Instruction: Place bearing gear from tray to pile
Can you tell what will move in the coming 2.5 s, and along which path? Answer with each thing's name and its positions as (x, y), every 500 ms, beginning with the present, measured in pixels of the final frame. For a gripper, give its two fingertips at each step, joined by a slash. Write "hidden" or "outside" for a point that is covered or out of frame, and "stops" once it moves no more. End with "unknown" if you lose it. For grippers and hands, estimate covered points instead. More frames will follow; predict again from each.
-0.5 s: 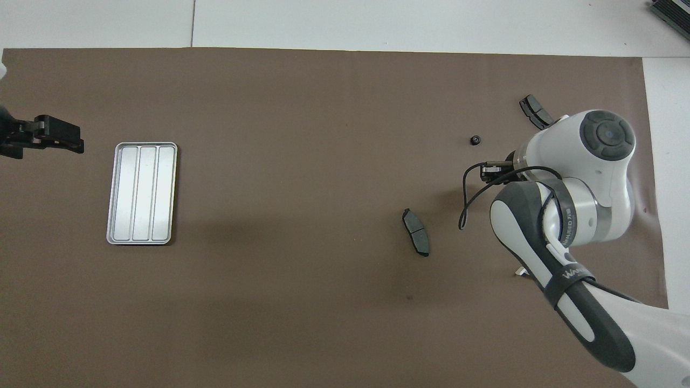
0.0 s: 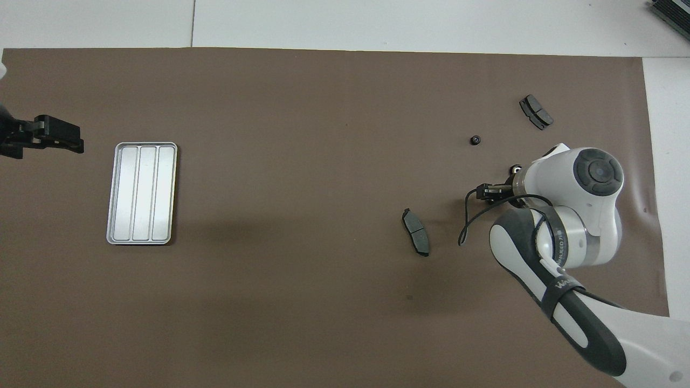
robot's right gripper: (513, 193)/(485, 192) (534, 164)/(493, 162) (583, 158)/(535, 153) (637, 171)/(581, 166) (658, 181)/(599, 177) (663, 188)/(603, 185)

